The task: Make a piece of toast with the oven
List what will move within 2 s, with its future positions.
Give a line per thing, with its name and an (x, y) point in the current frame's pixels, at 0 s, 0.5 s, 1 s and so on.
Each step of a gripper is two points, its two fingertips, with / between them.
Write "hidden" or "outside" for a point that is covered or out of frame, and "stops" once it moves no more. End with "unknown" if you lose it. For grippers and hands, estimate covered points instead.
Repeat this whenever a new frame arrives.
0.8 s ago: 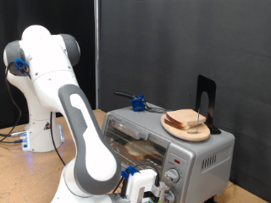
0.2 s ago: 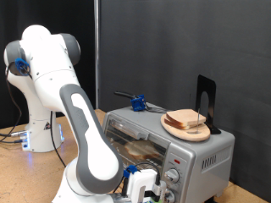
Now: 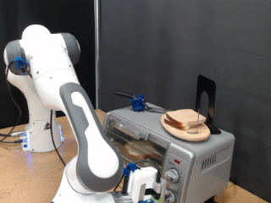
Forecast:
gripper: outside/(167, 195) (166, 200)/(167, 197) stops

